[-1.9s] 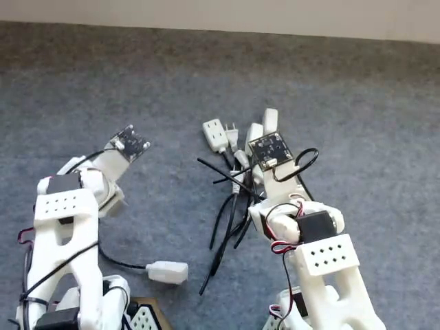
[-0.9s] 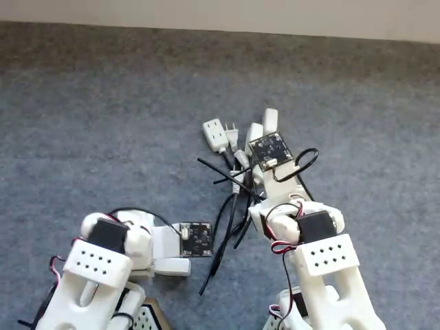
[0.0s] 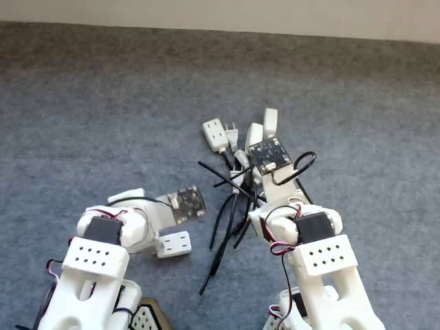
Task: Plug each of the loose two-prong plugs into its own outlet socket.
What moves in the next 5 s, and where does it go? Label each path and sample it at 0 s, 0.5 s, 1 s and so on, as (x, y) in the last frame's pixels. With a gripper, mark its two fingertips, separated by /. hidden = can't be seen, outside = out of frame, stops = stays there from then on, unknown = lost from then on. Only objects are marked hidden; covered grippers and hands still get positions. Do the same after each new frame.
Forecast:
white outlet socket with black cord: (168, 246) (170, 258) (170, 259) (172, 255) (176, 249) (179, 239) (181, 225) (186, 199) (179, 204) (171, 224) (170, 249)
left gripper: (132, 249)/(135, 260) (121, 225)/(134, 247) (134, 237)/(144, 260) (143, 235)/(151, 257) (141, 213)/(152, 233) (145, 203)/(157, 221) (159, 208)/(168, 226) (173, 197)/(181, 214) (164, 200)/(167, 215) (154, 218)/(153, 232) (151, 241)/(148, 256)

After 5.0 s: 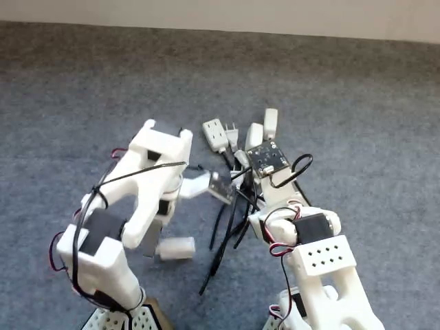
white outlet socket with black cord: (170, 249) (174, 265) (183, 255) (185, 243) (186, 230) (186, 236) (187, 236) (186, 234) (186, 225) (167, 213) (157, 234)
left gripper: (151, 241)/(148, 256) (158, 239)/(158, 258) (165, 251)/(171, 276) (165, 239)/(173, 263) (158, 220)/(168, 242) (165, 227)/(174, 253) (172, 228)/(181, 254) (172, 227)/(181, 252) (177, 217)/(186, 240) (164, 205)/(167, 226) (155, 224)/(151, 247)

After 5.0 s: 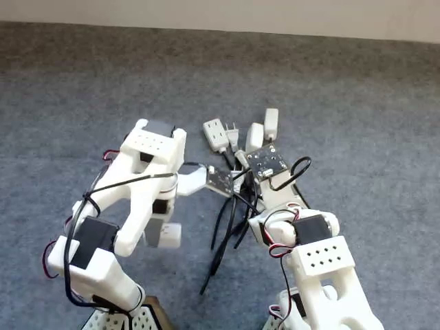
white outlet socket with black cord: (157, 234) (173, 247) (174, 241) (176, 236) (177, 231) (177, 226) (177, 205) (177, 202) (177, 200) stops
white two-prong plug with black cord: (253, 208) (253, 208) (253, 208) (253, 208) (253, 208) (253, 209) (252, 206) (249, 187) (245, 168) (238, 154) (218, 157)
left gripper: (155, 224)/(151, 247) (157, 224)/(156, 246) (159, 217)/(160, 239) (160, 209)/(165, 231) (162, 207)/(168, 228) (163, 215)/(169, 236) (162, 195)/(169, 214) (143, 198)/(156, 216) (125, 201)/(143, 218) (113, 202)/(137, 220) (129, 193)/(159, 218)
right gripper: (264, 222)/(275, 217) (264, 222)/(275, 217) (264, 222)/(275, 217) (264, 223)/(275, 217) (264, 223)/(275, 217) (264, 223)/(275, 218) (263, 220)/(274, 215) (258, 202)/(269, 197) (253, 184)/(264, 178) (244, 169)/(256, 164) (222, 171)/(234, 164)

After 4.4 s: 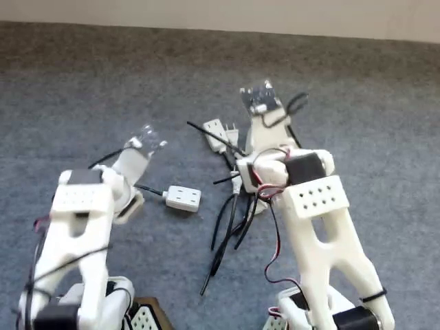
white two-prong plug with black cord: (242, 153) (222, 157) (203, 160) (183, 164) (195, 165) (204, 172) (209, 167) hidden hidden hidden hidden
left gripper: (110, 204)/(132, 220) (126, 195)/(155, 218) (141, 186)/(177, 216) (157, 177)/(200, 214) (146, 166)/(191, 195) (138, 165)/(188, 187) (90, 167)/(135, 168) (53, 172)/(91, 159) (49, 173)/(87, 159) stops
right gripper: (249, 169)/(261, 164) (226, 171)/(239, 164) (204, 172)/(217, 165) (181, 173)/(195, 166) (185, 175)/(199, 168) (197, 179)/(211, 172) (204, 178)/(217, 173) (208, 179)/(221, 177) (203, 189)/(216, 187) (197, 193)/(210, 190) (192, 194)/(205, 192)

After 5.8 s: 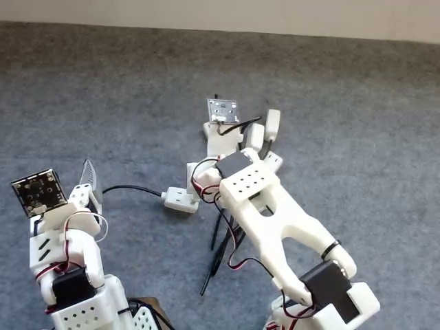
white outlet socket with black cord: (175, 199) (173, 199) (173, 201) (173, 201) (173, 201) (174, 208) (177, 224) (181, 240) (182, 243) stops
white two-prong plug with black cord: (205, 173) (184, 166) (187, 172) (196, 176) (201, 177) (206, 177) hidden hidden hidden (214, 166) (208, 206)
left gripper: (49, 173)/(87, 159) (54, 170)/(90, 159) (54, 170)/(90, 159) (59, 168)/(94, 158) (66, 166)/(101, 158) (66, 166)/(101, 158) (67, 167)/(102, 159) (67, 167)/(103, 159) (69, 167)/(104, 159) stops
right gripper: (195, 193)/(208, 191) (179, 190)/(192, 188) (182, 195)/(195, 192) (187, 200)/(200, 198) (189, 201)/(202, 199) (192, 207)/(204, 204) (191, 221)/(203, 217) (191, 236)/(202, 230) (202, 216)/(214, 209) (216, 187)/(228, 181) (217, 225)/(228, 218)

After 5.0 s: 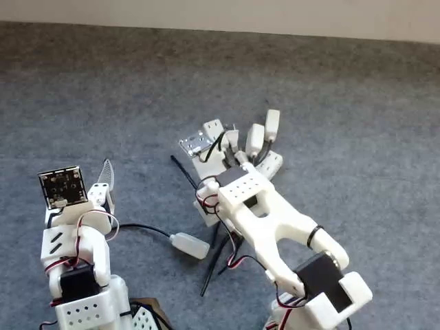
white two-prong plug with black cord: (208, 206) (208, 219) hidden hidden hidden (201, 166) (214, 183) (223, 205) (224, 210) (222, 213) (225, 210)
left gripper: (71, 167)/(107, 159) (71, 167)/(107, 159) (78, 165)/(113, 159) (78, 165)/(113, 159) (81, 166)/(115, 161) (99, 171)/(129, 173) (136, 191)/(157, 210) (149, 207)/(168, 233) (152, 210)/(169, 232) (149, 219)/(163, 241) (151, 218)/(166, 238)
right gripper: (217, 225)/(228, 218) (219, 237)/(229, 228) (210, 238)/(219, 229) (206, 241)/(215, 232) (205, 231)/(215, 222) (209, 191)/(220, 183) (215, 202)/(227, 195) (221, 219)/(233, 211) (224, 227)/(235, 219) (224, 232)/(235, 224) (225, 230)/(236, 223)

